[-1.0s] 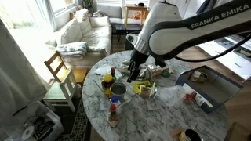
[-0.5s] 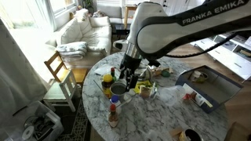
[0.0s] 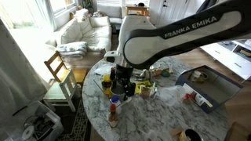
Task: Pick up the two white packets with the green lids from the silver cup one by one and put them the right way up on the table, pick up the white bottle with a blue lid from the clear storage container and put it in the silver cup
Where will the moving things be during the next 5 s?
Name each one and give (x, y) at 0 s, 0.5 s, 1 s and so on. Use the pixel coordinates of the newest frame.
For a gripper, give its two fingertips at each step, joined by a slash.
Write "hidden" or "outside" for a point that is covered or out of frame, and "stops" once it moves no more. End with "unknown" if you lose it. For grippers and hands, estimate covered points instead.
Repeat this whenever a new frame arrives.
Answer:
white bottle with blue lid: (116, 105) (116, 105) (116, 105) (116, 105) (116, 102) (115, 94) (116, 81) (120, 79) (120, 84) (122, 89) (122, 92)
gripper: (114, 89)/(125, 99) (112, 92)/(123, 101) (110, 94)/(121, 102) (112, 97)/(118, 101) (112, 95)/(118, 99) (112, 83)/(118, 87) (114, 69)/(120, 74) (119, 68)/(124, 72) (119, 73)/(124, 77) (120, 79)/(124, 83) (120, 82)/(124, 86)

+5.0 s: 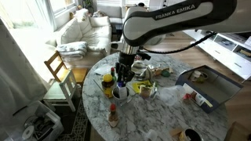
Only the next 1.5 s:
gripper: (120, 82)/(124, 86) (117, 75)/(124, 83) (119, 63)/(126, 73) (123, 57)/(123, 67)

